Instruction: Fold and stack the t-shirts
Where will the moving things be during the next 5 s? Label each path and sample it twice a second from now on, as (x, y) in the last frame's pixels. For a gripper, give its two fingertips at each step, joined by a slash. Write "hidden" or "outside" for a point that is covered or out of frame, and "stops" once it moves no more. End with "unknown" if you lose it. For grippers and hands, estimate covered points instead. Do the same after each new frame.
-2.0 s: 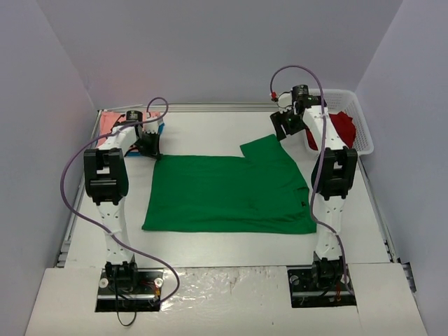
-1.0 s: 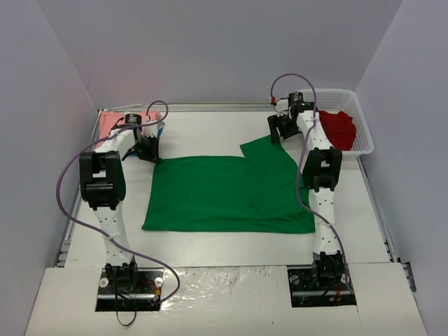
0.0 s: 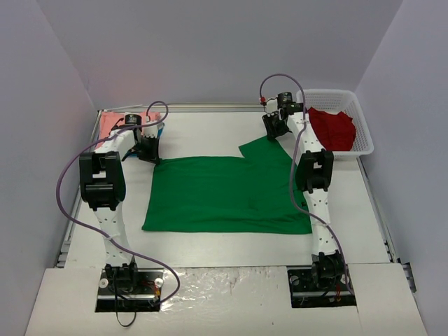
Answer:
green t-shirt: (233, 191) (233, 191) (232, 191) (232, 190) (232, 197) (231, 203) (231, 206) stops
left gripper: (158, 165)/(160, 162) (158, 165)/(160, 162) (156, 158)/(159, 156) (151, 159)/(154, 157) (150, 171)/(153, 169) (150, 180)/(153, 178) (149, 187)/(152, 184) (149, 193)/(153, 191) stops
right gripper: (270, 140)/(275, 138) (270, 139)/(272, 138) (276, 142)/(279, 141) (289, 138)/(292, 137) (294, 157)/(297, 156) (297, 175)/(300, 174) (298, 190)/(302, 189) (295, 201)/(302, 196) (277, 193)/(284, 189) (266, 194)/(272, 189) (266, 192)/(273, 188)

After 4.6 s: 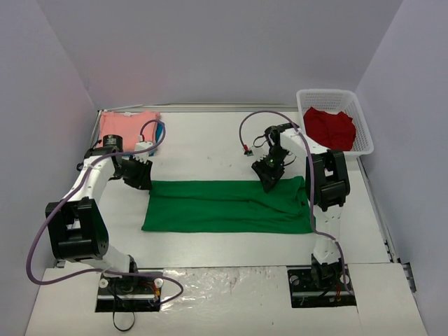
right gripper: (266, 192)/(272, 188) (266, 192)/(273, 188) (267, 192)/(273, 188) (266, 194)/(270, 191) (269, 192)/(271, 190) (263, 208)/(266, 206) (257, 216)/(260, 215) (253, 224)/(257, 221) (267, 203)/(277, 197) (283, 202)/(293, 196) (290, 196)/(302, 194)

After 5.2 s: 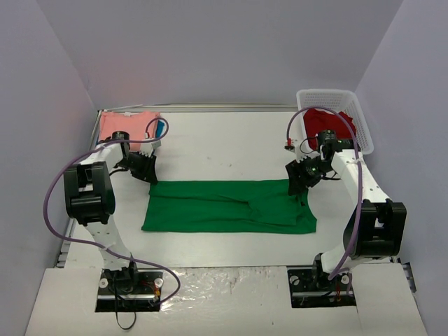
green t-shirt: (231, 207) (231, 207) (231, 207) (231, 207) (231, 207) (231, 206) (230, 204) (228, 202) (225, 187) (228, 181) (238, 187)
left gripper: (155, 185)/(158, 183) (154, 186)/(157, 184) (152, 193)/(155, 191) (150, 202)/(153, 200) (148, 202)/(150, 200) (148, 194)/(151, 192) (154, 195)/(158, 193) (160, 196)/(164, 195) (166, 198)/(170, 197) (185, 208)/(189, 208) (212, 223)/(215, 224)
right gripper: (290, 195)/(302, 193) (292, 194)/(303, 193) (293, 194)/(303, 192) (293, 194)/(303, 192) (294, 193)/(302, 192) (294, 195)/(299, 194) (290, 196)/(295, 196) (286, 195)/(290, 195) (273, 163)/(276, 163) (256, 142)/(260, 141) (249, 138)/(253, 137)

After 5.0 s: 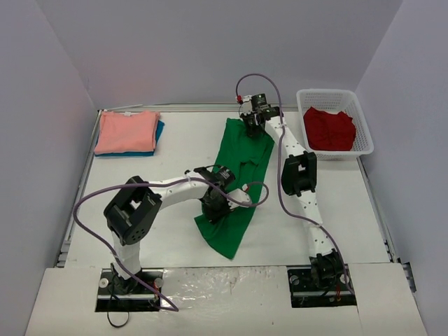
green t-shirt: (237, 187) (242, 190) (243, 190) (243, 190) (243, 190) (243, 190) (242, 181) (242, 170) (242, 159) stops
left gripper: (211, 223)/(214, 223) (224, 234)/(228, 235) (228, 227)/(232, 228) (185, 185)/(189, 184) (160, 167)/(164, 166) (150, 167)/(155, 166) (150, 166)/(154, 165) (150, 165)/(155, 164) (151, 164)/(155, 163) (151, 165)/(155, 164) (151, 177)/(156, 176)
right gripper: (250, 138)/(253, 137) (241, 138)/(244, 137) (240, 133)/(244, 133) (254, 156)/(258, 155) (254, 176)/(258, 175) (246, 191)/(250, 189) (244, 182)/(248, 181) (244, 170)/(247, 169) (243, 159)/(246, 158) (247, 153)/(252, 152) (272, 169)/(280, 164)

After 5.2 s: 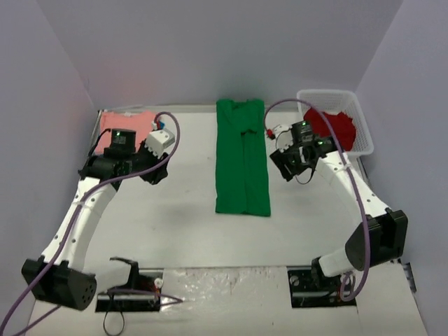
left gripper: (152, 185)/(157, 183) (179, 205)/(183, 204) (201, 220)/(204, 220) (207, 223)/(210, 220) (207, 220)/(210, 217) (206, 215)/(209, 212) (204, 209)/(207, 208) (205, 207)/(208, 207) (212, 210)/(215, 209) stops
right gripper: (287, 181)/(296, 175) (307, 189)/(319, 185) (318, 191)/(332, 189) (319, 190)/(333, 189) (316, 191)/(330, 189) (311, 193)/(322, 189) (305, 195)/(315, 190) (289, 204)/(300, 200) (268, 217)/(283, 220) (265, 219)/(277, 220) (264, 216)/(272, 216)

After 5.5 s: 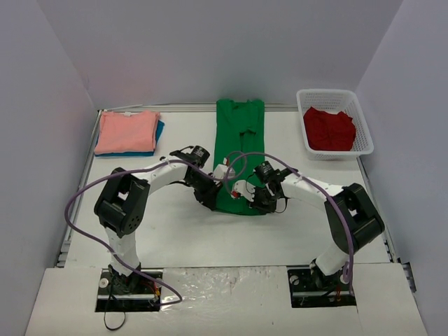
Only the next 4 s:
left gripper: (211, 210)/(214, 209) (207, 207)/(210, 205) (202, 210)/(205, 207) (201, 211)/(204, 209) (203, 196)/(205, 194) (204, 182)/(207, 179) (205, 172)/(208, 170) (206, 166)/(209, 165) (205, 167)/(208, 166)
right gripper: (262, 213)/(267, 213) (264, 209)/(268, 209) (266, 209)/(270, 208) (267, 208)/(270, 206) (265, 195)/(269, 193) (264, 182)/(267, 180) (262, 172)/(265, 171) (259, 168)/(263, 168) (257, 167)/(260, 166)

